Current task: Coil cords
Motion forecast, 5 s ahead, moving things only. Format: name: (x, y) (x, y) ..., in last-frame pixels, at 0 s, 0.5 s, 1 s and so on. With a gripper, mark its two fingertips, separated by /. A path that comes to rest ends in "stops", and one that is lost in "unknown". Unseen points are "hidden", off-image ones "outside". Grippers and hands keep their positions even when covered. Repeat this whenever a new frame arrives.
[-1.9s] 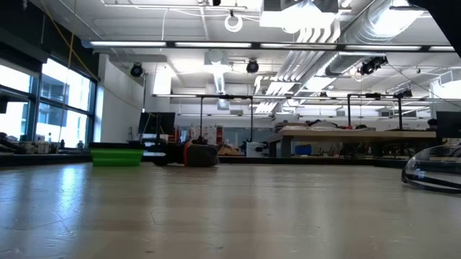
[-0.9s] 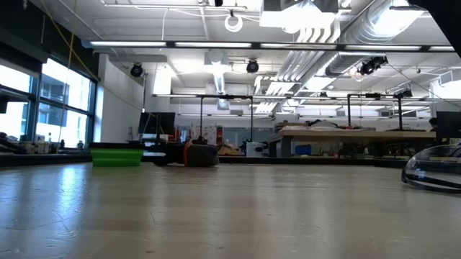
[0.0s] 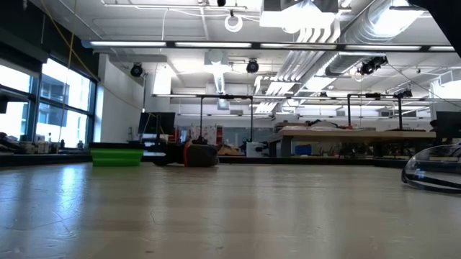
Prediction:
robot's right gripper: outside outside outside outside outside outside outside outside outside outside (237, 22)/(239, 30)

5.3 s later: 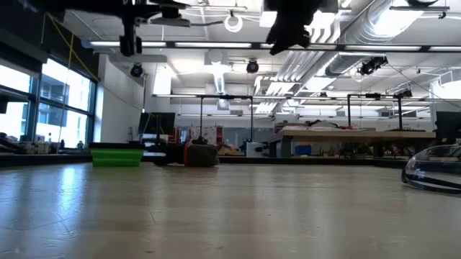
black spool with white cord: (171, 14) (171, 75) (171, 135) (205, 141) (207, 156) (210, 165) stops
robot's left gripper: (179, 3)/(179, 3) (169, 56)/(169, 56) (172, 118)/(172, 118) (215, 139)/(217, 133) (218, 153)/(223, 128) (220, 150)/(226, 130) (207, 141)/(211, 123) (168, 88)/(168, 72) (166, 49)/(164, 34) (177, 37)/(177, 37) (163, 53)/(163, 53)
robot's right gripper: (268, 44)/(271, 53) (273, 72)/(279, 86) (267, 87)/(274, 100) (269, 93)/(276, 106) (273, 99)/(280, 111) (272, 101)/(279, 112) (273, 104)/(280, 115) (281, 47)/(287, 62) (305, 5)/(307, 19) (334, 17)/(334, 17) (323, 33)/(323, 33)

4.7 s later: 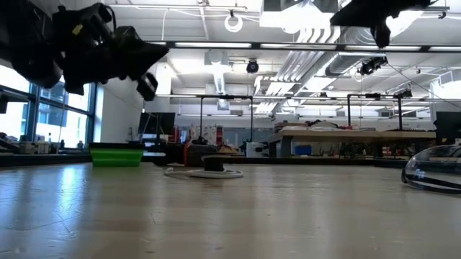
robot's left gripper: (173, 47)/(173, 47) (158, 81)/(158, 81) (145, 123)/(145, 123) (148, 123)/(148, 123) (141, 79)/(141, 79) (132, 57)/(131, 57) (116, 72)/(116, 72) (114, 61)/(114, 60) stops
robot's right gripper: (330, 22)/(330, 22) (328, 60)/(328, 60) (344, 104)/(344, 104) (359, 138)/(359, 138) (355, 119)/(355, 119) (358, 67)/(358, 67) stops

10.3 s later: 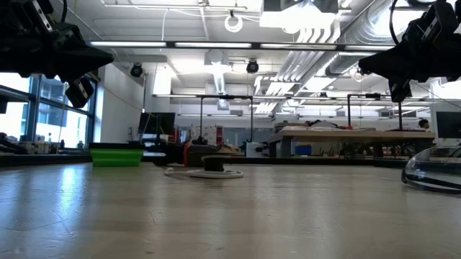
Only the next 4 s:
robot's left gripper: (113, 60)/(113, 60) (113, 60)/(113, 60) (113, 60)/(113, 60) (113, 60)/(113, 60) (113, 60)/(113, 60) (113, 60)/(113, 60) (104, 60)/(104, 59) stops

